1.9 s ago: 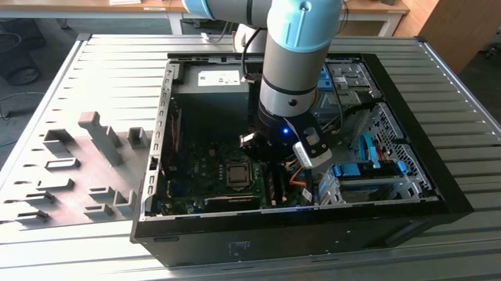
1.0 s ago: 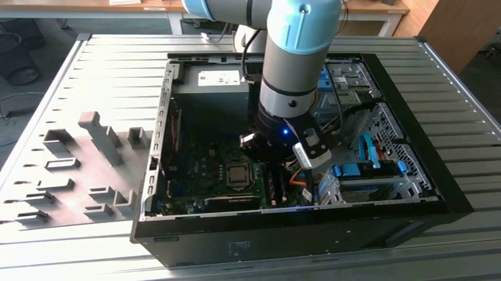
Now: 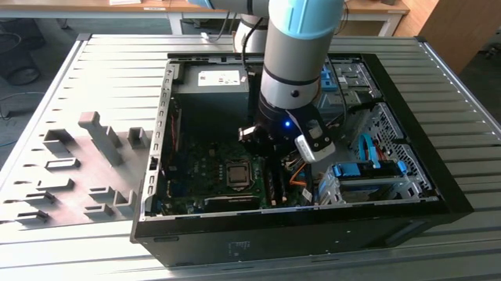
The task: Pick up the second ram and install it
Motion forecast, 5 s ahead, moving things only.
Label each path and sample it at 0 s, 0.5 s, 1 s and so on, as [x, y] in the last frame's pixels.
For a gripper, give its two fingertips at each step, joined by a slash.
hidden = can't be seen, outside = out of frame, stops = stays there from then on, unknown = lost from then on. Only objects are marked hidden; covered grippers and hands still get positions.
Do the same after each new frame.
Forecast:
gripper: [279, 165]/[270, 165] [280, 158]/[271, 159] [277, 154]/[276, 154] [276, 152]/[276, 152] [275, 145]/[274, 145] stops

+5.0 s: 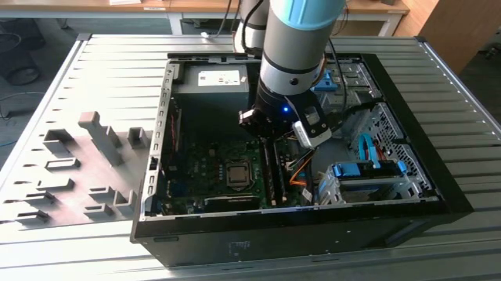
gripper: [272, 145]/[272, 145] [271, 146]/[271, 146] [271, 147]/[270, 147] [270, 147]/[270, 147] [270, 146]/[270, 147] [271, 145]/[270, 145] [271, 151]/[271, 151] [273, 159]/[272, 159] [274, 165]/[273, 165] [274, 171]/[274, 171] [274, 173]/[274, 173]

